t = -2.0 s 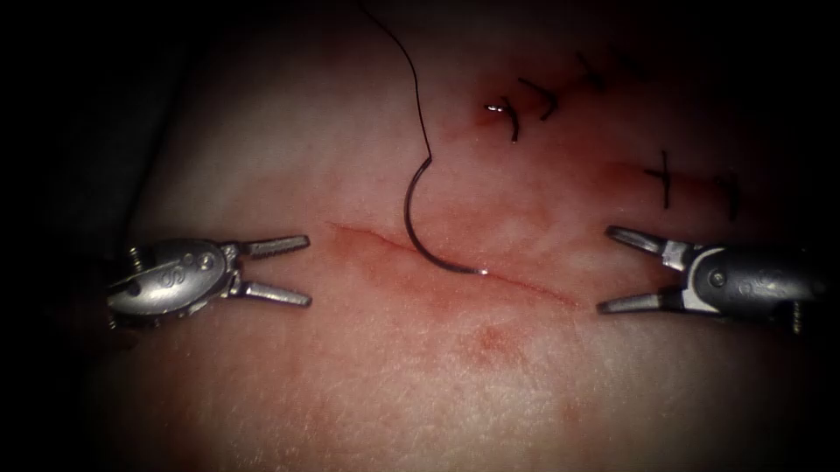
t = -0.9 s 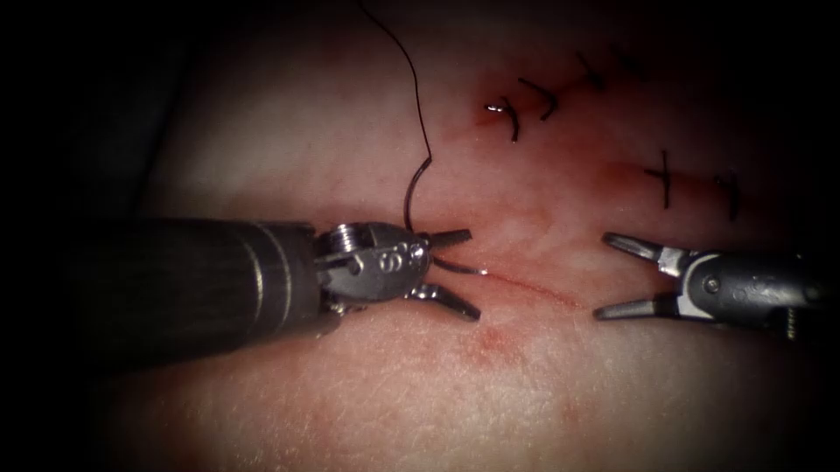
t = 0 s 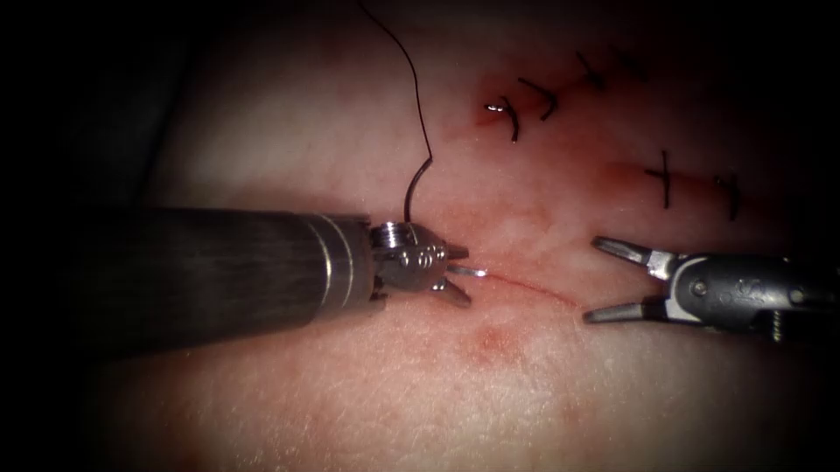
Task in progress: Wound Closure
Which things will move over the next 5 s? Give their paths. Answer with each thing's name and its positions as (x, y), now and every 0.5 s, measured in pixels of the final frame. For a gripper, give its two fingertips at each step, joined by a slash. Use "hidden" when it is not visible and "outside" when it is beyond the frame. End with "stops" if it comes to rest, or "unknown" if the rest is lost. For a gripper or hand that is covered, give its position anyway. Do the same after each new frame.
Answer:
curved suture needle: (420, 229) (383, 241) (339, 229) (327, 218) (332, 215) (333, 220) (333, 222) (332, 225) (331, 233) (337, 231) (351, 223)
black suture thread: (413, 71) (357, 85) (341, 67) (342, 65) (350, 63) (353, 65) (354, 66) (354, 68) (360, 73) stops
left gripper: (469, 253)/(470, 303) (448, 275)/(449, 287) (388, 275)/(386, 294) (357, 278)/(354, 299) (352, 284)/(347, 306) (348, 292)/(342, 314) (347, 295)/(341, 318) (347, 298)/(340, 322) (339, 308)/(332, 330) (316, 252)/(296, 366) (315, 238)/(296, 351)
right gripper: (593, 241)/(584, 317) (577, 250)/(568, 328) (542, 203)/(528, 273) (451, 149)/(440, 198) (394, 160)/(389, 196) (361, 176)/(362, 205) (336, 186)/(335, 212) (311, 195)/(309, 220) (298, 206)/(295, 215) (309, 193)/(305, 203) (328, 174)/(323, 186)

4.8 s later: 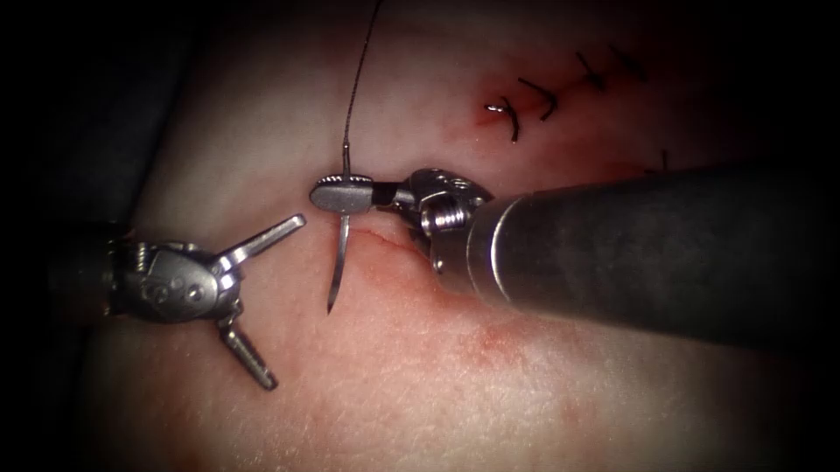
curved suture needle: (341, 229) (366, 214) (382, 182) (381, 164) (374, 165) (373, 174) (372, 168) (362, 168) (354, 210) (351, 248) (357, 259)
black suture thread: (360, 69) (370, 72) (394, 60) (377, 58) (350, 63) (339, 80) (333, 77) (334, 63) (347, 96) (360, 144) (370, 154)
left gripper: (303, 219)/(274, 387) (332, 266)/(329, 296) (352, 254)/(353, 269) (352, 274)/(353, 285) (353, 288)/(354, 299) (346, 296)/(346, 307) (344, 300)/(344, 310) (342, 304)/(342, 316) (319, 309)/(319, 319) (312, 308)/(312, 320) (318, 305)/(318, 316)
right gripper: (315, 185)/(311, 195) (346, 159)/(340, 172) (370, 123)/(358, 142) (371, 105)/(358, 125) (360, 115)/(349, 136) (353, 128)/(344, 149) (353, 120)/(345, 141) (345, 124)/(337, 144) (331, 172)/(324, 190) (325, 212)/(318, 229) (330, 225)/(324, 242)

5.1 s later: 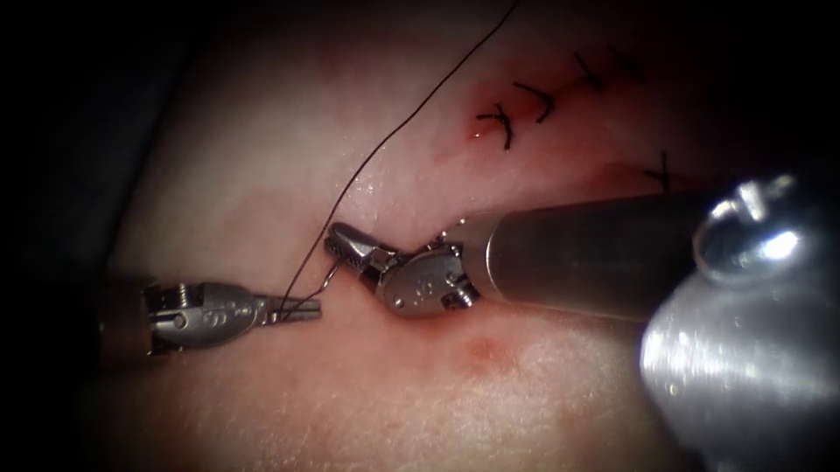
curved suture needle: (358, 260) (366, 216) (369, 199) (366, 186) (364, 186) (356, 205) (345, 237) (346, 241) (348, 231) (341, 235) (346, 244)
black suture thread: (371, 155) (411, 79) (378, 80) (365, 66) (360, 61) (353, 69) (320, 88) (305, 93) (334, 82) (370, 81) (373, 83)
left gripper: (320, 304)/(320, 315) (360, 292)/(360, 303) (349, 295)/(349, 307) (350, 296)/(350, 308) (350, 298)/(350, 310) (346, 300)/(346, 312) (338, 302)/(338, 313) (330, 301)/(330, 312) (327, 301)/(327, 312) (322, 302)/(322, 313) (293, 295)/(294, 321)
right gripper: (332, 227)/(325, 244) (353, 178)/(343, 198) (356, 157)/(345, 176) (349, 133)/(338, 150) (346, 126)/(335, 141) (335, 149)/(327, 163) (322, 186)/(310, 212) (323, 179)/(307, 221) (329, 162)/(318, 188) (334, 166)/(326, 182) (338, 172)/(326, 202)

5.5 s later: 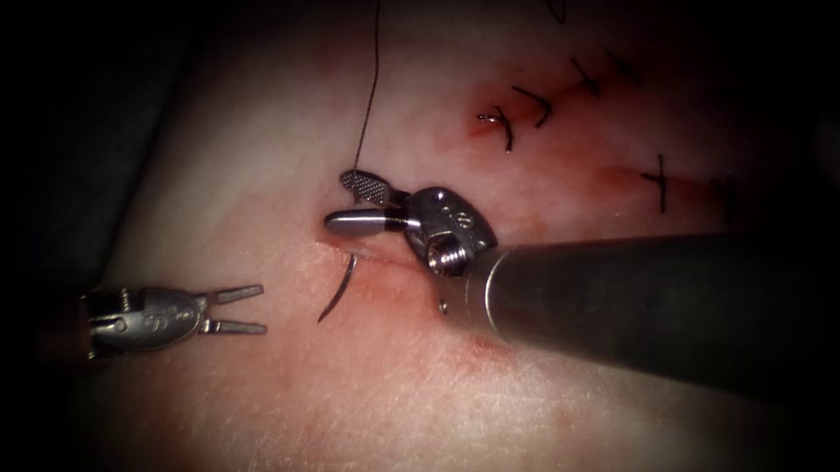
curved suture needle: (352, 252) (357, 240) (357, 240) (358, 239) (364, 254) (369, 267) (354, 233) (338, 198) (323, 163) (345, 174) (360, 192)
black suture thread: (374, 85) (385, 84) (385, 84) (386, 83) (402, 94) (356, 101) (375, 105) (395, 109) (415, 113) (423, 117) (422, 123)
left gripper: (262, 288)/(265, 329) (299, 252)/(299, 325) (341, 256)/(336, 319) (360, 266)/(356, 304) (361, 275)/(357, 296) (350, 295)/(343, 315) (339, 266)/(332, 288) (327, 236)/(322, 260) (315, 207)/(312, 233) (341, 222)/(340, 248) (361, 245)/(359, 269)
right gripper: (341, 177)/(325, 223) (428, 151)/(417, 197) (437, 163)/(425, 207) (429, 174)/(420, 219) (428, 178)/(419, 223) (424, 185)/(416, 218) (423, 190)/(416, 215) (422, 194)/(416, 213) (421, 199)/(416, 211) (419, 206)/(415, 215) (413, 208)/(409, 223)

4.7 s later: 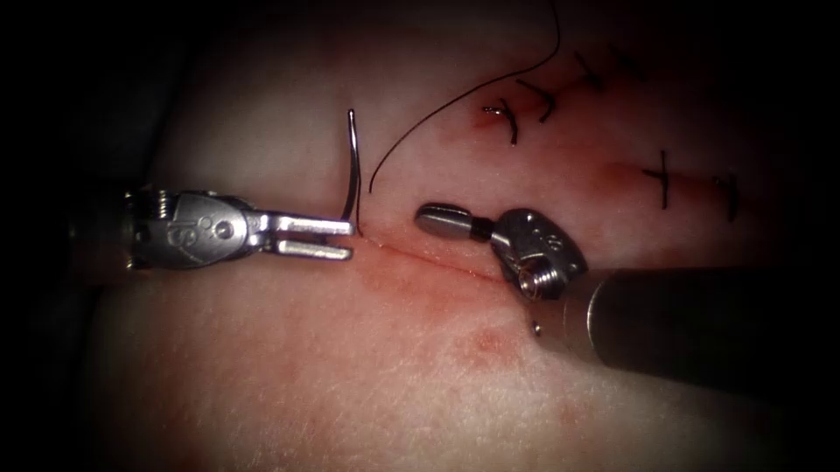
curved suture needle: (354, 178) (365, 202) (375, 225) (378, 229) (379, 233) (377, 233) (380, 236) (387, 234) (403, 219) (404, 221) (400, 230)
black suture thread: (427, 118) (418, 127) (410, 136) stops
left gripper: (352, 228)/(350, 254) (367, 256)/(365, 279) (383, 283)/(380, 304) (391, 288)/(388, 309) (396, 292)/(394, 312) (400, 291)/(399, 311) (402, 295)/(400, 314) (391, 282)/(390, 325) (346, 228)/(348, 343) (352, 251)/(351, 262) (357, 236)/(356, 245)
right gripper: (419, 208)/(415, 216) (409, 208)/(406, 227) (400, 207)/(397, 238) (381, 215)/(378, 244) (367, 215)/(362, 243) (364, 212)/(357, 237) (360, 212)/(355, 228) (361, 206)/(358, 215) (379, 183)/(376, 191) (383, 175)/(379, 187) (382, 176)/(376, 190)

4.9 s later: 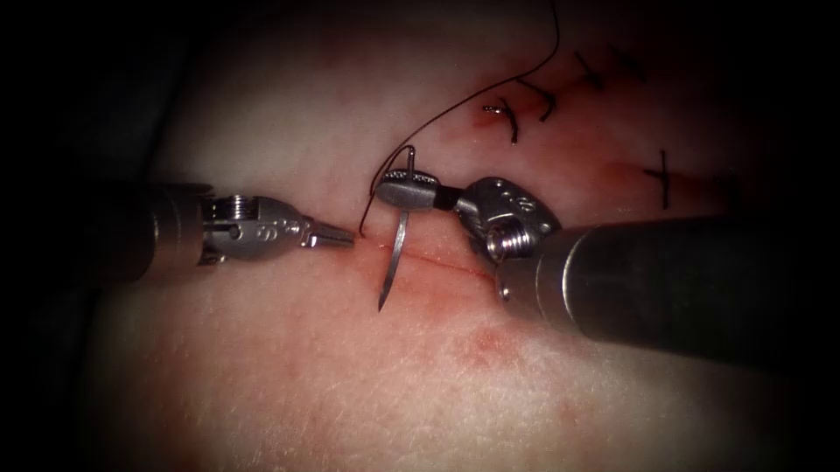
curved suture needle: (400, 229) (399, 231) (398, 208) (386, 206) (372, 224) (366, 234) (365, 234) (367, 231) (369, 227) (368, 223) (367, 219)
black suture thread: (409, 138) (404, 130) (409, 131) (413, 132) (423, 137) stops
left gripper: (354, 236)/(353, 245) (369, 237)/(366, 244) (361, 244)/(349, 250) (362, 237)/(346, 267) (365, 244)/(350, 269) (363, 246)/(348, 269) (356, 250)/(345, 276) (344, 278)/(340, 306) (335, 302)/(337, 331) (340, 311)/(340, 333) (344, 320)/(344, 336)
right gripper: (382, 177)/(377, 190) (381, 173)/(374, 187) (391, 147)/(379, 165) (382, 144)/(369, 163) (368, 172)/(355, 191) (361, 185)/(348, 204) (362, 186)/(348, 205) (362, 180)/(348, 198) (362, 172)/(348, 190) (363, 159)/(349, 177) (364, 147)/(350, 164)

